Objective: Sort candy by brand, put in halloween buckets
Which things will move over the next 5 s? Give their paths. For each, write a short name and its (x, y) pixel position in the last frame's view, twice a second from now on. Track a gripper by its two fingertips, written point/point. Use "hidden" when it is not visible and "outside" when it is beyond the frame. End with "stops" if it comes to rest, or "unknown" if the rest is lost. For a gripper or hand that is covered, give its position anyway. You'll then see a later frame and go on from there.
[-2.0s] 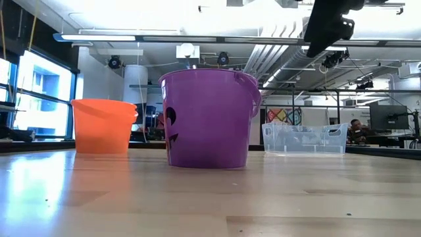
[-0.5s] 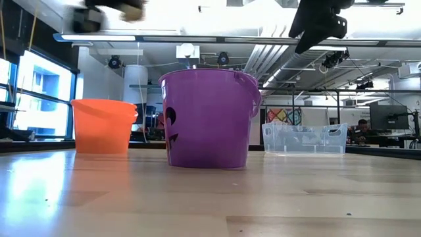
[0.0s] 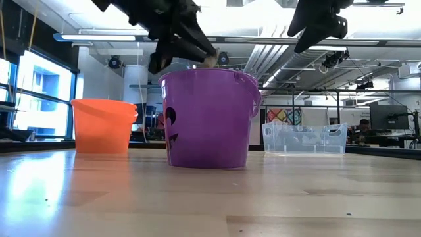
robot's left gripper: (210, 59)/(214, 53) (177, 37)/(182, 21) (151, 24)/(157, 13) (159, 45)/(167, 36) (160, 53)/(167, 44) (161, 53)/(167, 44) (160, 53)/(167, 45) (156, 51)/(163, 42) (159, 48)/(164, 38) (170, 26)/(174, 11) (174, 3)/outside
robot's right gripper: (289, 41)/(296, 55) (263, 21)/(275, 41) (226, 27)/(237, 43) (223, 101)/(234, 107) (224, 134)/(236, 137) (223, 147)/(236, 148) (228, 137)/(229, 137) (223, 88)/(223, 88) (206, 65)/(206, 65) (204, 63)/(205, 66) (221, 58)/(220, 66)

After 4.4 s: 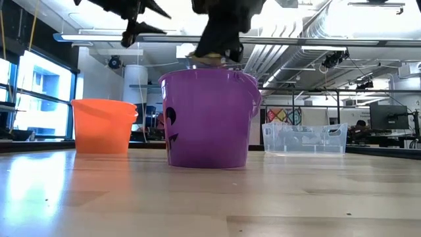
robot's left gripper: (167, 34)/(171, 20) (173, 6)/outside (170, 30)/(176, 16) (182, 109)/(188, 105) (185, 143)/(194, 140) (191, 149)/(200, 146) (196, 137)/(197, 136) (205, 73)/(205, 73) (220, 31)/(220, 31) (208, 59)/(211, 54) (206, 34)/(213, 3)
robot's right gripper: (199, 62)/(199, 63) (215, 67)/(215, 75) (274, 72)/(278, 77) (266, 66)/(278, 81) (263, 65)/(275, 79) (263, 65)/(275, 79) (264, 66)/(276, 80) (265, 67)/(277, 80) (303, 50)/(309, 65) (304, 46)/(310, 60) (299, 39)/(306, 55)

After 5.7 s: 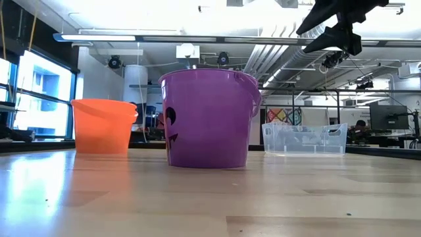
purple halloween bucket: (209, 118) (209, 118) (209, 118) (209, 118) (209, 118) (209, 118) (209, 118) (207, 118) (204, 118) (201, 118) (201, 118)
robot's left gripper: outside outside outside outside outside outside outside outside (210, 93)/(212, 89) (205, 59)/(213, 37) outside
robot's right gripper: (297, 36)/(304, 53) (298, 37)/(304, 53) (300, 40)/(306, 56) (300, 41)/(307, 56) (302, 44)/(309, 59) (302, 44)/(309, 59) (304, 48)/(311, 62) (302, 47)/(309, 60) (289, 32)/(297, 47) (284, 6)/(289, 28) outside

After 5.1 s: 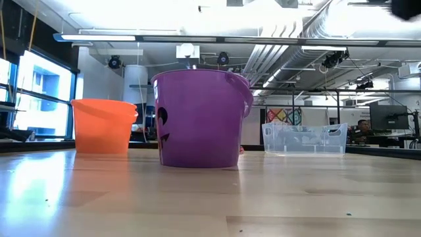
robot's left gripper: outside outside outside outside outside outside outside outside outside (184, 10)/outside (189, 22)/outside
robot's right gripper: outside outside outside outside outside (279, 46)/(279, 46) (199, 58)/(199, 58) (204, 56)/(212, 74) (259, 28)/(264, 48) outside outside

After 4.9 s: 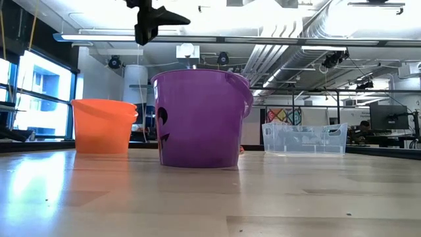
robot's left gripper: (189, 21)/outside (190, 25)/(194, 3) (190, 25)/(194, 4) (189, 27)/(193, 5) (188, 29)/(191, 8) (188, 31)/(192, 11) (188, 30)/(193, 10) (188, 30)/(193, 9) (45, 8)/outside outside outside
robot's right gripper: outside outside outside outside outside (377, 61)/(377, 61) (216, 37)/(216, 37) (210, 47)/(218, 62) (244, 26)/(251, 44) (246, 29)/(253, 47) (245, 29)/(254, 47)

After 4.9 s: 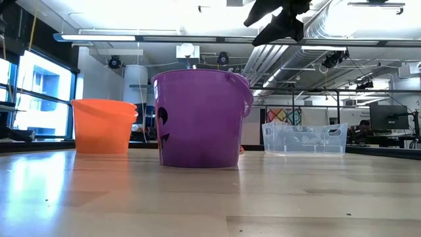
red candy packet: hidden hidden hidden hidden (257, 46) (275, 83) (281, 134) (282, 145) stops
robot's left gripper: outside outside outside (100, 0)/outside (231, 38)/(231, 38) (267, 91)/(267, 91) (264, 96)/(271, 91) (212, 68)/(216, 58) (172, 31)/(177, 17) (168, 28)/(173, 15) (166, 36)/(171, 23)
robot's right gripper: (245, 29)/(254, 47) (245, 29)/(254, 47) (248, 31)/(256, 49) outside outside/(280, 3) (260, 14)/(273, 25) (257, 18)/(271, 30) (262, 44)/(275, 53) (223, 108)/(235, 114) (218, 134)/(233, 135) (223, 147)/(235, 147)

